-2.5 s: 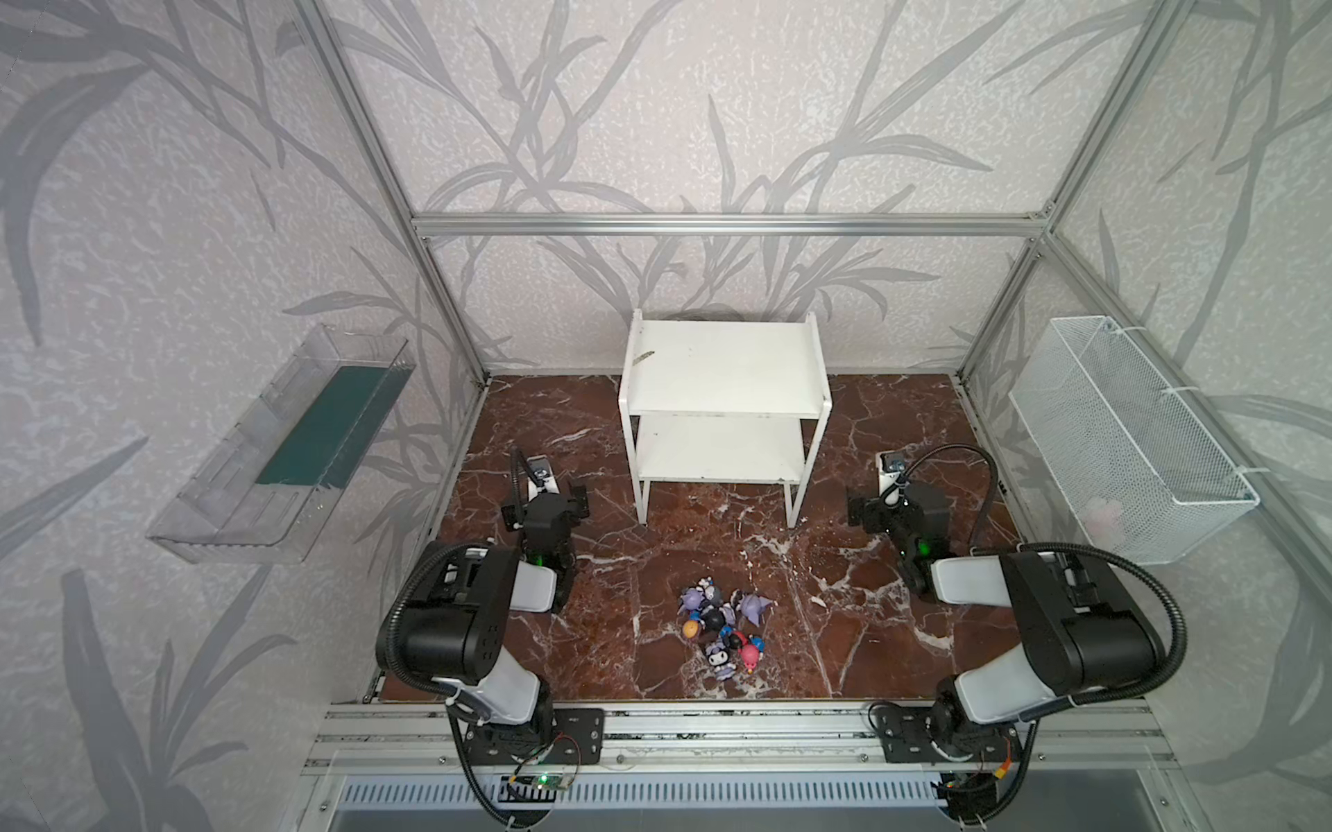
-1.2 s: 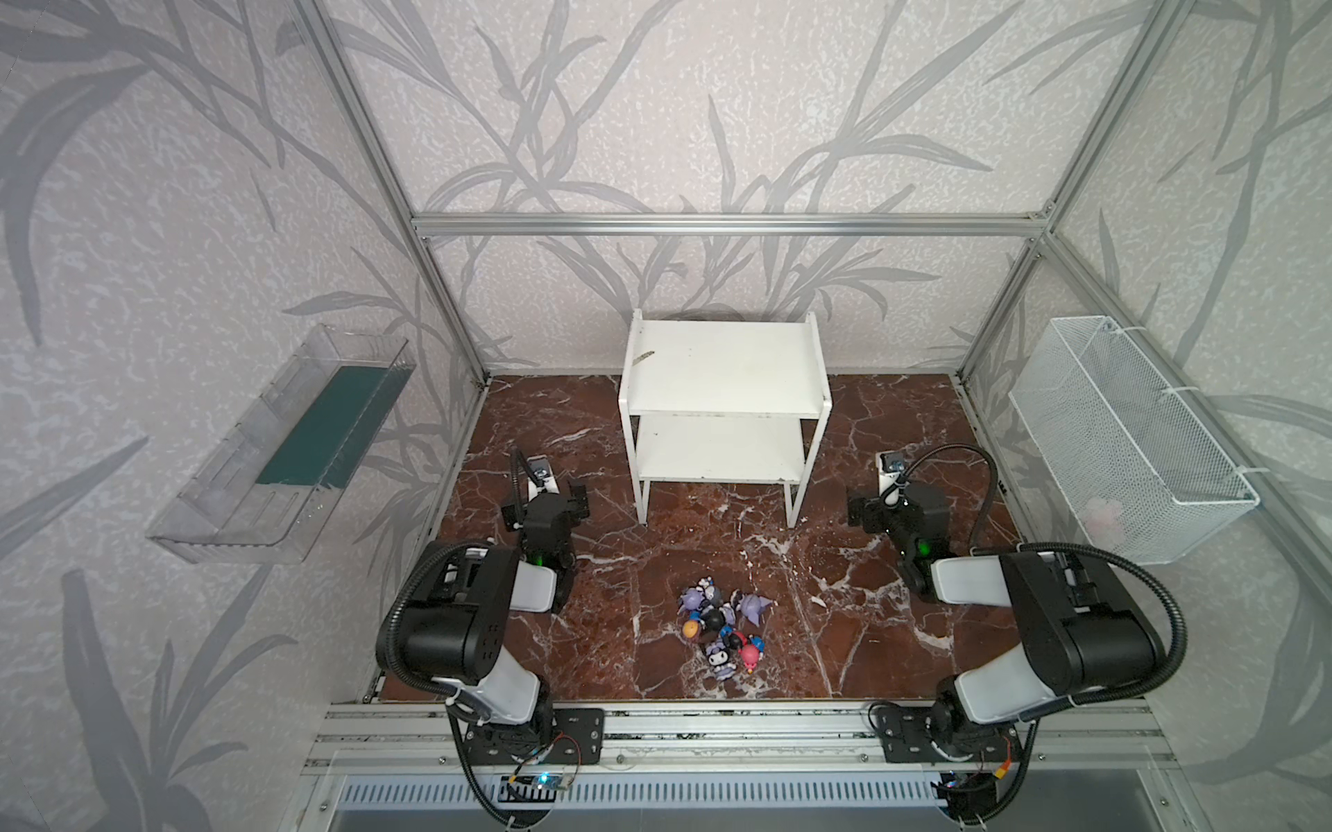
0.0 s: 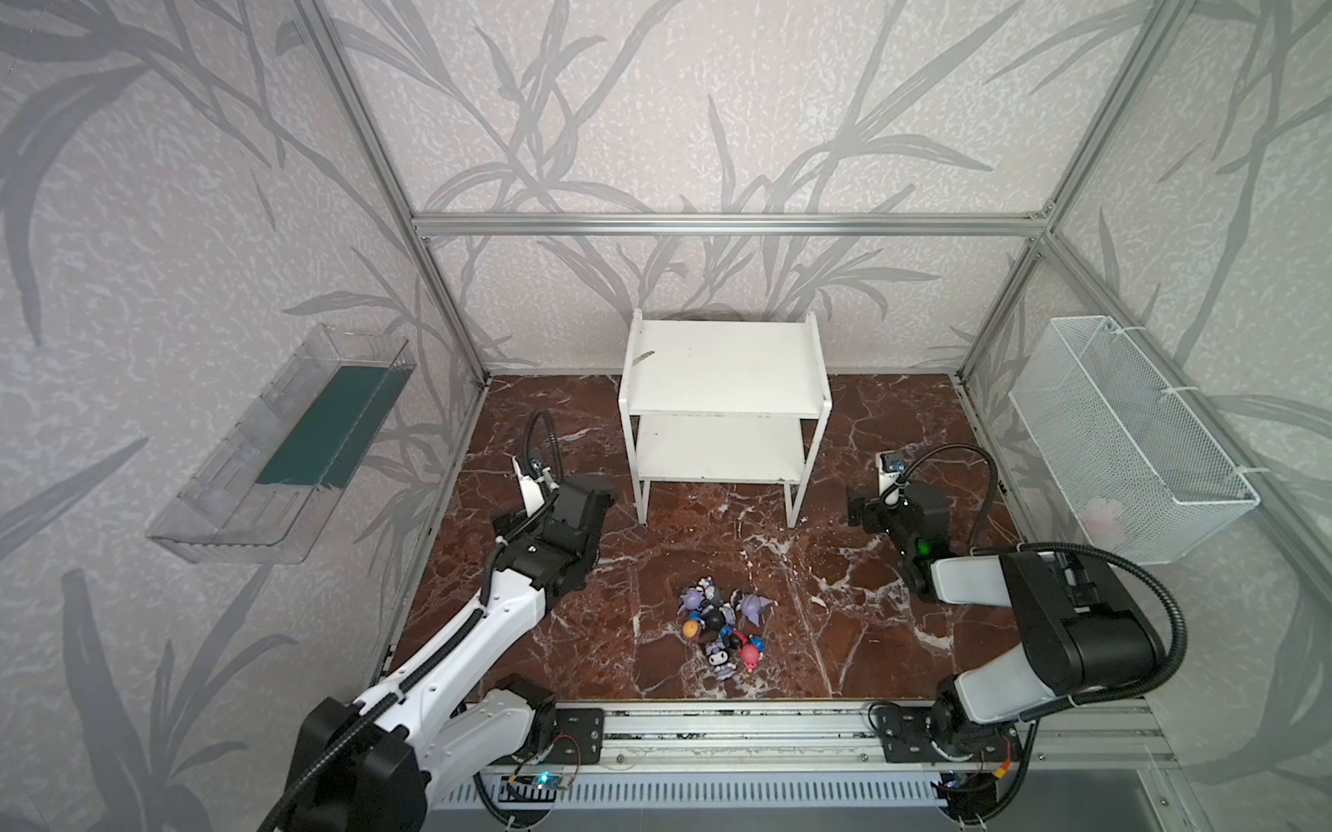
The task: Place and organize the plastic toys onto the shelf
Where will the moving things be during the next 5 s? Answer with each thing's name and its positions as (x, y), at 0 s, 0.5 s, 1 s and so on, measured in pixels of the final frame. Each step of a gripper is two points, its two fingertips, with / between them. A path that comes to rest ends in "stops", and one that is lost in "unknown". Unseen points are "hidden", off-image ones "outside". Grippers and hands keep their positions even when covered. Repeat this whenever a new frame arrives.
black-eared figurine with purple striped body: (720, 659) (720, 659) (720, 659) (720, 659) (720, 659) hidden hidden hidden hidden (712, 594) (716, 581)
robot's left gripper: (499, 505)/(555, 483) (525, 542)/(583, 521) (579, 566)/(634, 557) (594, 575)/(649, 575) (584, 564)/(640, 564) (576, 559)/(632, 557) (574, 558)/(631, 555) (574, 557)/(630, 555) (634, 553)/(681, 563) (692, 562)/(710, 573) (703, 564)/(707, 568)
robot's right gripper: (850, 488)/(898, 480) (857, 470)/(908, 467) (848, 514)/(903, 513) (782, 616)/(821, 588) (730, 686)/(755, 654) (720, 693)/(743, 668) (714, 682)/(733, 665) (718, 682)/(730, 668) (714, 644)/(723, 629) (709, 611)/(718, 595) (712, 601)/(721, 584)

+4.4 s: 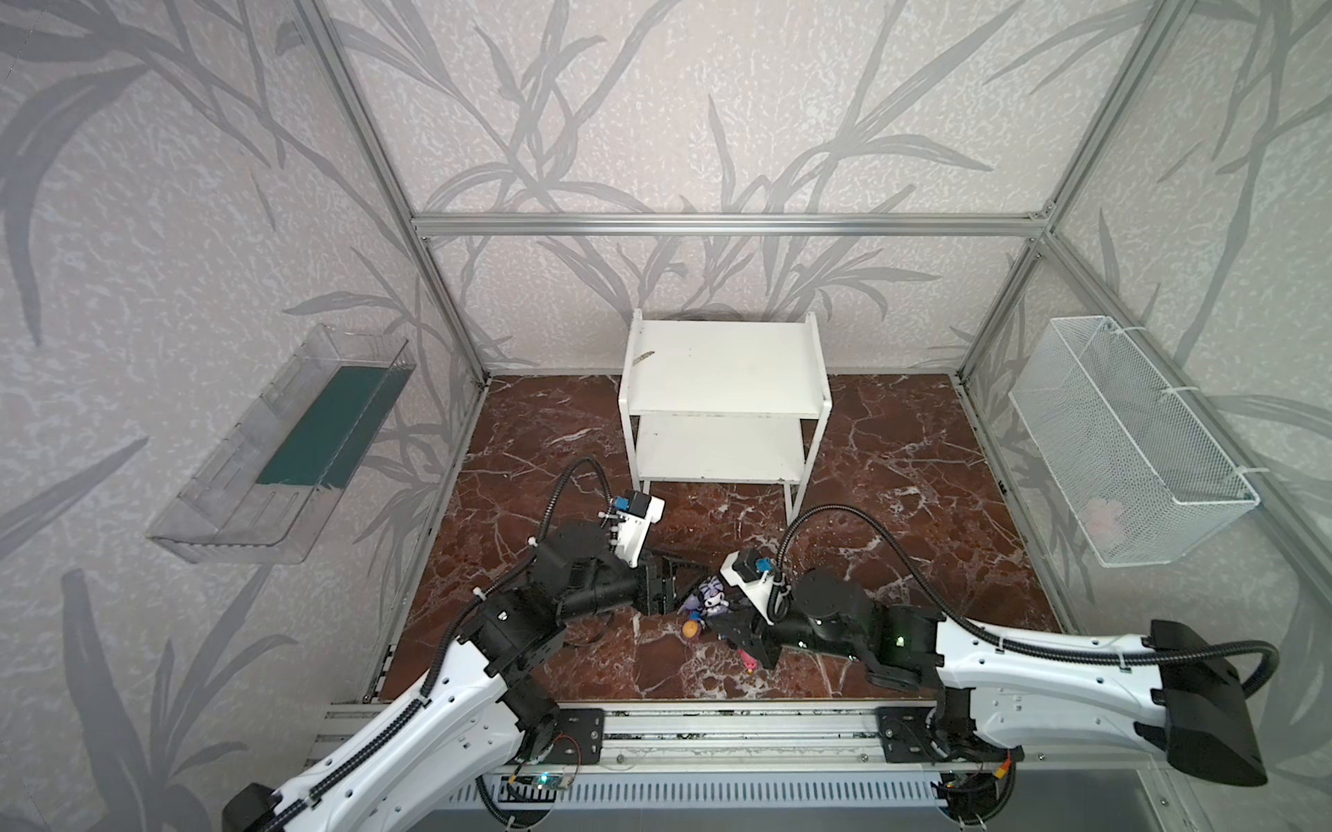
black-eared figurine with purple striped body: (712, 597) (715, 584) (711, 577) (685, 566) (679, 563) (679, 562) (678, 548) (674, 481) (672, 441) hidden hidden
robot's left gripper: (686, 560)/(711, 573) (702, 563)/(708, 568) (704, 566)/(704, 566) (669, 555)/(669, 555) (667, 556)/(668, 556) (666, 556)/(666, 556) (654, 551)/(669, 558) (597, 511)/(650, 536) (579, 486)/(639, 516) (572, 492)/(632, 525) (569, 497)/(629, 529)
robot's right gripper: (709, 618)/(717, 601) (711, 602)/(720, 586) (708, 596)/(717, 580) (696, 589)/(717, 560) (669, 565)/(692, 538) (667, 557)/(678, 543) (669, 555)/(679, 542) (669, 515)/(680, 502) (643, 416)/(659, 402) (630, 380)/(648, 370) (648, 369)/(666, 363)

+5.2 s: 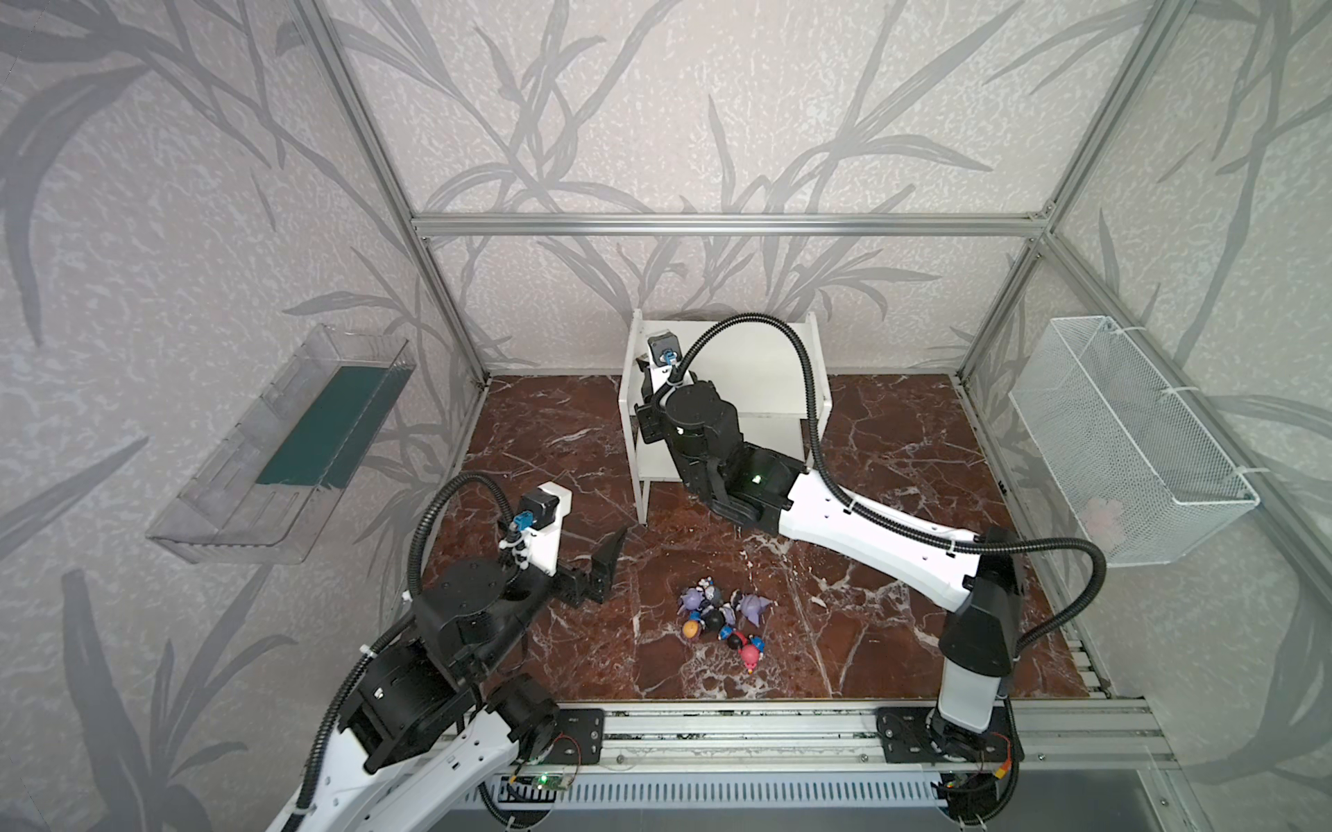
robot's left gripper: (567, 497)/(626, 529) (566, 496)/(626, 528) (566, 496)/(625, 528) (565, 494)/(624, 524) (570, 490)/(628, 520) (585, 486)/(641, 513) (591, 501)/(645, 525) (598, 513)/(651, 534) stops
robot's right gripper: (650, 368)/(668, 362) (650, 365)/(668, 361) (649, 365)/(671, 360) (647, 375)/(679, 367) (718, 390)/(767, 376) (727, 534)/(760, 492) (715, 622)/(750, 578) (724, 613)/(746, 594) (719, 618)/(740, 601) (709, 622)/(734, 593) (707, 618)/(720, 599)

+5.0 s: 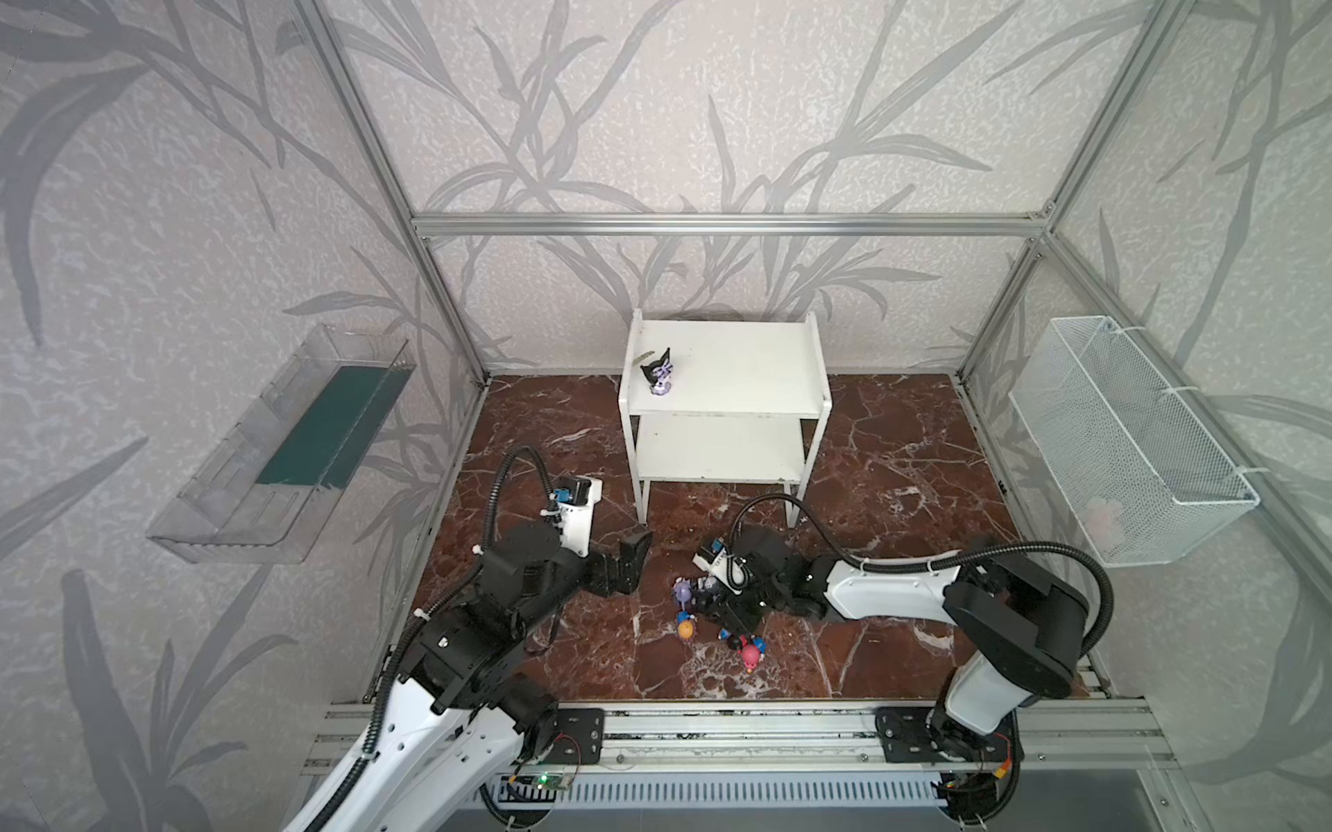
black-hooded figurine with purple bow: (708, 603) (706, 603) (705, 603) (703, 600) (702, 592) (708, 575) (714, 568) (718, 566) (718, 566) (722, 572) (722, 578)
robot's left gripper: (600, 516)/(653, 535) (620, 531)/(667, 547) (630, 544)/(674, 557) (628, 543)/(673, 556) (648, 562)/(687, 570) (686, 576)/(715, 577) (712, 558)/(726, 554) (721, 552)/(722, 552) (721, 556)/(721, 556) (716, 562)/(716, 562) (713, 568)/(713, 568)
robot's right gripper: (707, 618)/(721, 598) (723, 613)/(729, 603) (717, 627)/(733, 601) (705, 618)/(714, 602) (703, 616)/(709, 600) (723, 584)/(734, 570) (727, 577)/(739, 564) (732, 573)/(744, 561) (721, 582)/(743, 560) (716, 600)/(750, 560) (722, 585)/(748, 553)

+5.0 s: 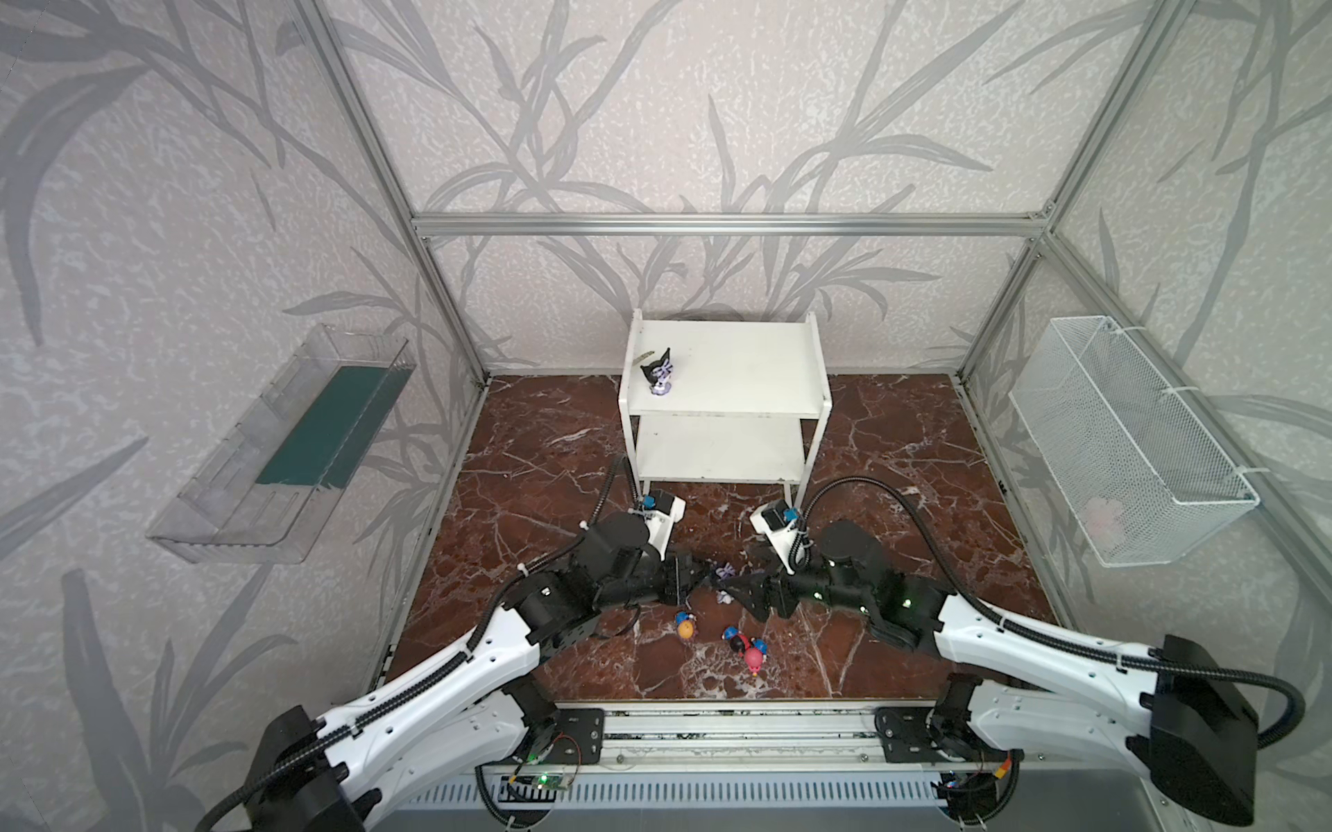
black-hooded figurine with purple bow: (722, 578) (723, 581) (724, 582) (726, 577) (725, 542) (712, 469) (700, 406) (702, 380) stops
robot's left gripper: (713, 568)/(713, 568) (714, 571)/(714, 571) (716, 576)/(716, 576) (714, 573)/(714, 573) (673, 544)/(712, 564) (620, 534)/(670, 560) (614, 532)/(664, 562) (621, 516)/(671, 549) stops
robot's right gripper: (721, 585)/(748, 553) (715, 592)/(736, 565) (718, 586)/(732, 568) (719, 578)/(728, 567) (720, 548)/(729, 536) (705, 461)/(715, 447) (691, 408)/(705, 396) (696, 378)/(713, 369) (700, 373)/(717, 366) (699, 373)/(724, 364) (700, 375)/(740, 360)

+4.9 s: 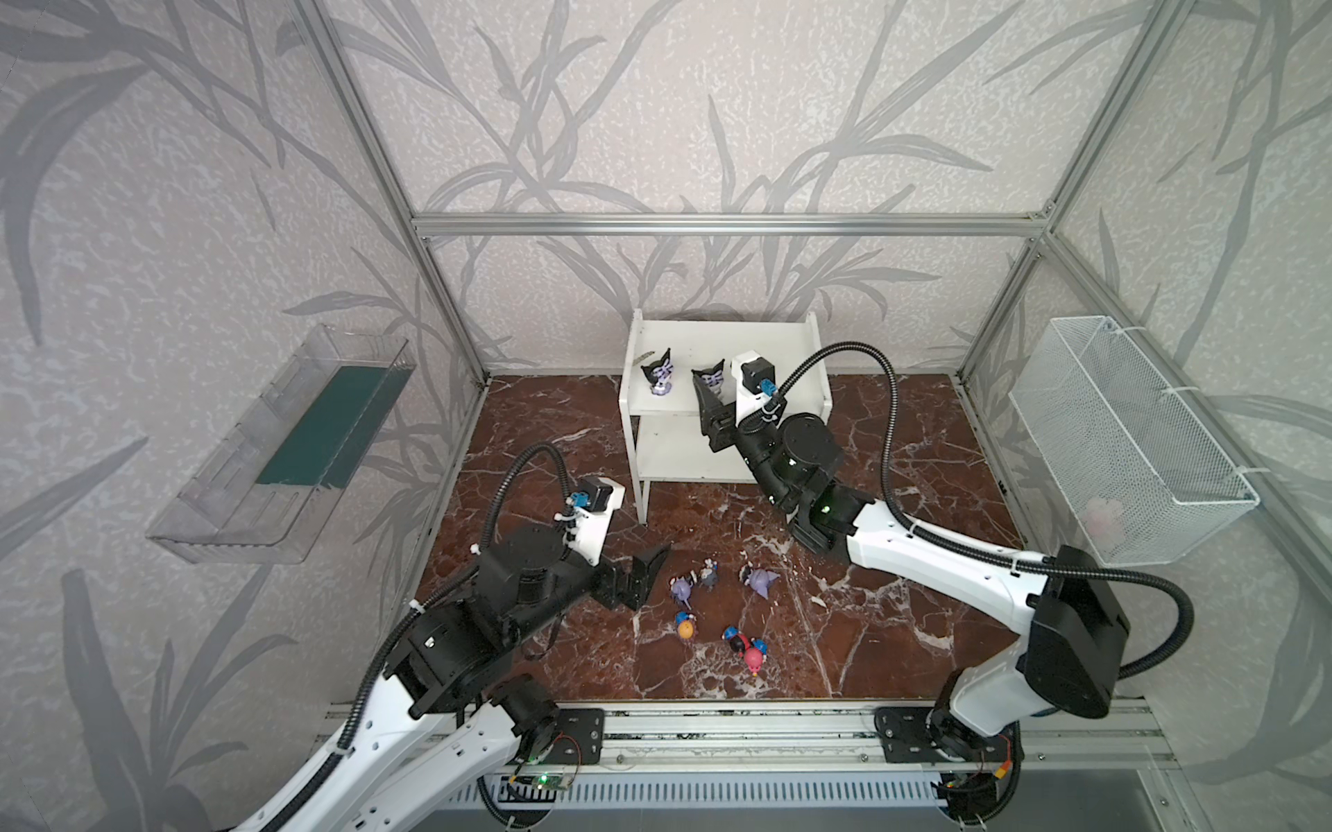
small lavender figurine: (683, 591) (683, 591) (683, 591) (683, 591) hidden hidden hidden hidden (704, 581) (717, 595) (724, 597)
robot's left gripper: (619, 514)/(670, 547) (621, 515)/(671, 548) (620, 523)/(670, 555) (640, 547)/(687, 571) (656, 569)/(700, 581) (681, 588)/(699, 590) (685, 590)/(687, 591) (689, 589)/(689, 589) (701, 594)/(701, 594) (710, 611)/(710, 611) (712, 604)/(712, 604)
robot's right gripper: (696, 375)/(731, 362) (735, 392)/(793, 362) (772, 545)/(814, 501) (756, 605)/(782, 580) (757, 597)/(776, 583) (759, 585)/(777, 571) (760, 579)/(778, 565) (754, 583)/(771, 567) (738, 561)/(762, 542) (735, 583)/(755, 564) (724, 605)/(739, 585)

